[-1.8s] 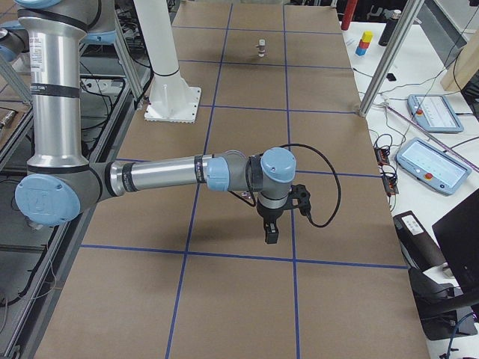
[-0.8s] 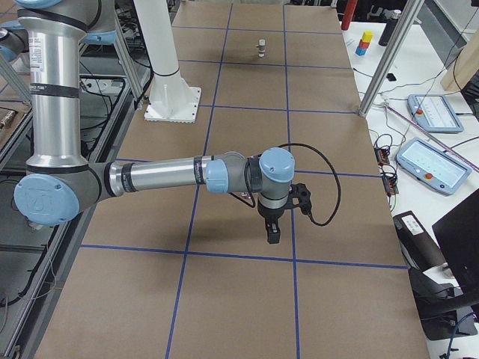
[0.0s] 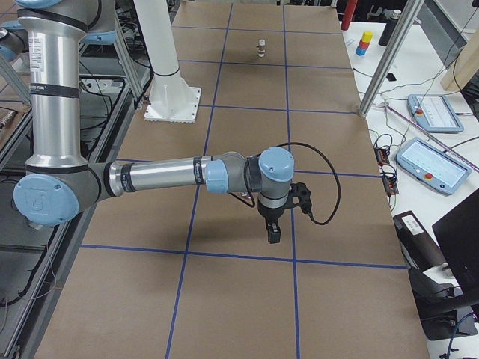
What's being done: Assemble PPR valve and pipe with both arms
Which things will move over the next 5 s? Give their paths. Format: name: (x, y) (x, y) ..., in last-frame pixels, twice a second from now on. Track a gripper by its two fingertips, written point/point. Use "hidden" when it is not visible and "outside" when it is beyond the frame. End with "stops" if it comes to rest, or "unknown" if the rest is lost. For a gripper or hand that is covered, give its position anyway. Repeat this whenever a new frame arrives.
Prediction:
robot's left gripper: (275, 2)/(274, 8) (275, 13)/(273, 19) (270, 21)/(268, 26) (268, 27)/(266, 34) (263, 25)/(260, 32) (259, 23)/(256, 29) (257, 21)/(255, 27) (258, 25)/(256, 31) (259, 26)/(257, 33) (258, 25)/(256, 32) (255, 21)/(253, 27)
robot's right gripper: (266, 215)/(272, 240) (266, 215)/(272, 239) (266, 215)/(272, 239) (266, 215)/(271, 239) (265, 212)/(270, 237) (255, 207)/(260, 232) (253, 207)/(258, 232) (252, 208)/(257, 233) (252, 208)/(256, 233) (252, 206)/(256, 231) (256, 206)/(260, 231)

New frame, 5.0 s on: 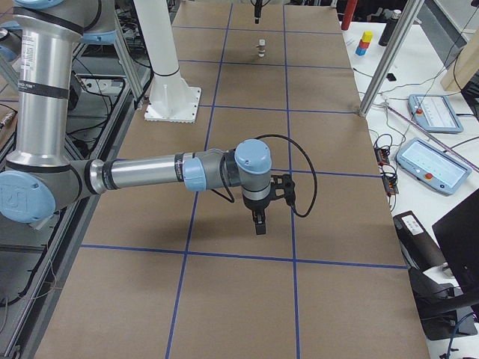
robot's left gripper: (255, 21)/(253, 27) (262, 25)/(261, 32) (263, 34)/(261, 41) (261, 41)/(259, 49) (259, 43)/(257, 51) (259, 44)/(257, 52) (259, 45)/(257, 52) (258, 46)/(257, 52) (257, 48)/(256, 52) (257, 46)/(256, 49) (259, 54)/(259, 59)

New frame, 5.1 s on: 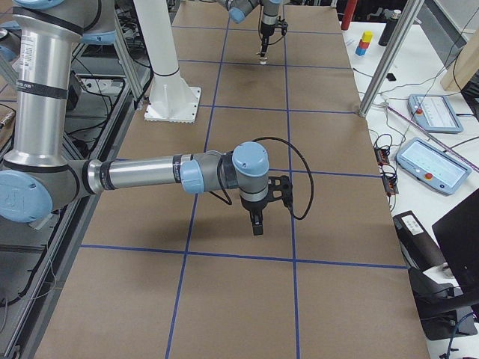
white PPR valve: (263, 55) (264, 70) (265, 84) (265, 93) (264, 97) (263, 101) stops
robot's left gripper: (259, 59)/(259, 63) (260, 80)/(260, 85) (261, 91)/(263, 96) (261, 98)/(262, 103) (260, 99)/(261, 104) (260, 99)/(261, 105) (259, 99)/(260, 105) (260, 94)/(262, 104) (262, 75)/(264, 83) (263, 47)/(260, 55) (268, 34)/(264, 41)
robot's right gripper: (255, 206)/(258, 231) (255, 207)/(258, 232) (255, 207)/(258, 232) (255, 206)/(258, 231) (255, 206)/(258, 231) (255, 207)/(258, 232) (256, 207)/(259, 232) (256, 207)/(259, 232) (259, 201)/(261, 225) (264, 182)/(264, 204) (257, 173)/(257, 191)

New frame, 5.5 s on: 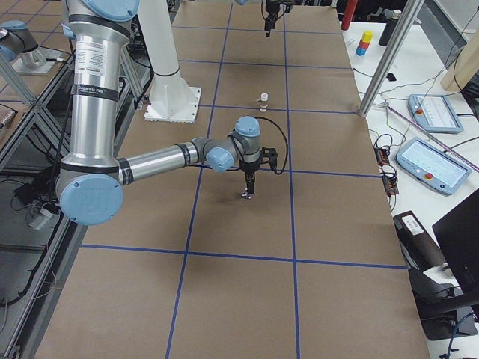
small chrome pipe fitting: (246, 195) (246, 195) (246, 195) (246, 195) (246, 195) (246, 195) (249, 179) (258, 150) (264, 123) (265, 106) (265, 89)
robot's left gripper: (269, 32)/(264, 40) (269, 32)/(264, 40) (268, 33)/(263, 40) (268, 33)/(263, 41) (268, 33)/(263, 41) (268, 33)/(263, 40) (270, 27)/(265, 35) (278, 2)/(271, 10) outside outside outside
robot's right gripper: (250, 176)/(251, 193) (250, 181)/(251, 195) (249, 185)/(249, 197) (248, 187)/(248, 197) (247, 188)/(248, 197) (247, 189)/(247, 194) (250, 175)/(250, 180) (261, 144)/(261, 148) (266, 106)/(265, 110) (266, 86)/(264, 89) (268, 81)/(266, 84)

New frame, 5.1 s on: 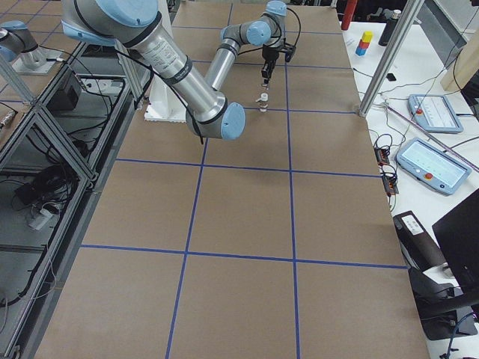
robot's right gripper: (268, 82)/(266, 85) (264, 86)/(263, 89) (265, 87)/(263, 89) (266, 88)/(264, 90) (265, 88)/(263, 91) (264, 89)/(262, 92) (264, 89)/(263, 92) (265, 88)/(262, 93) (271, 79)/(266, 89) (293, 78)/(290, 91) (301, 112)/(302, 127)

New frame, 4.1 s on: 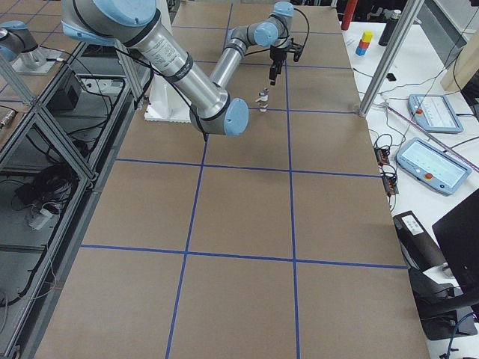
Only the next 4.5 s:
robot's right gripper: (276, 76)/(271, 87) (297, 84)/(295, 97) (299, 125)/(302, 141) (281, 180)/(287, 201) (257, 213)/(261, 237) (246, 224)/(249, 249) stops

